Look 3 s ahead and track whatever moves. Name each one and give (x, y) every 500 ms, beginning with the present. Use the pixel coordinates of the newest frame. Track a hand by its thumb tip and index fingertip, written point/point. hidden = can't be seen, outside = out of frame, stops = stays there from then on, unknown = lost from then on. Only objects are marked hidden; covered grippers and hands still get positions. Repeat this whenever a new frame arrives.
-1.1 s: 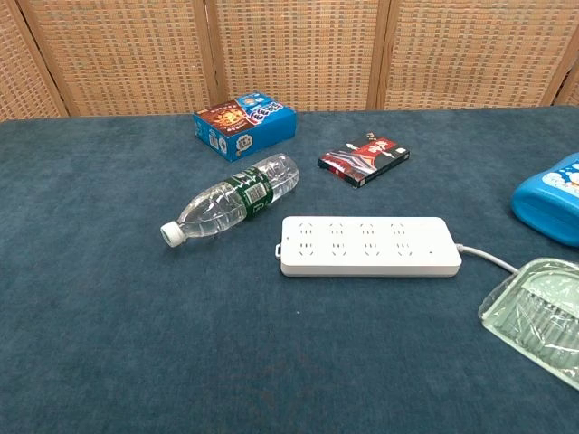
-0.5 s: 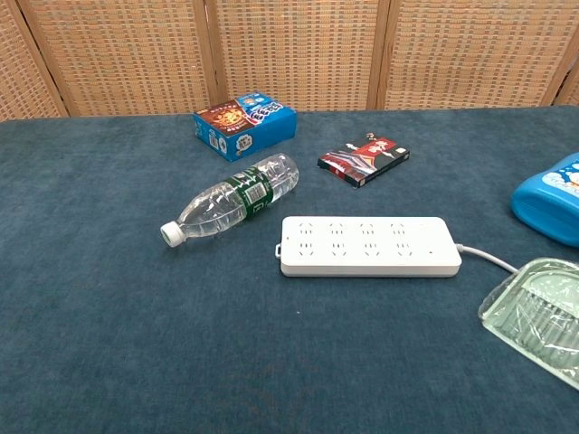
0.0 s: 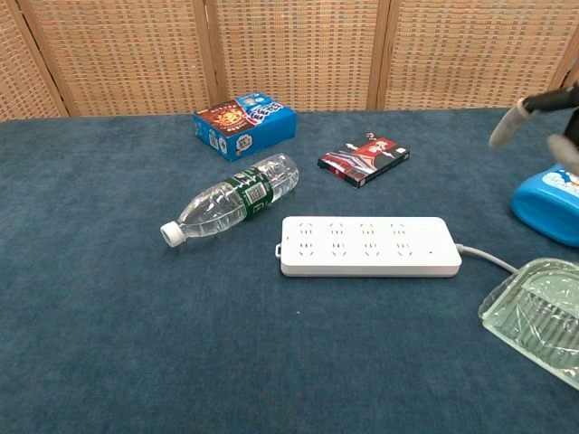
five-fingered robot hand: (551, 140)/(493, 145) (464, 215)/(430, 226) (451, 218)/(425, 229) (448, 223)/(424, 236) (443, 214)/(419, 227) (471, 167)/(440, 144) (537, 126)/(498, 31)

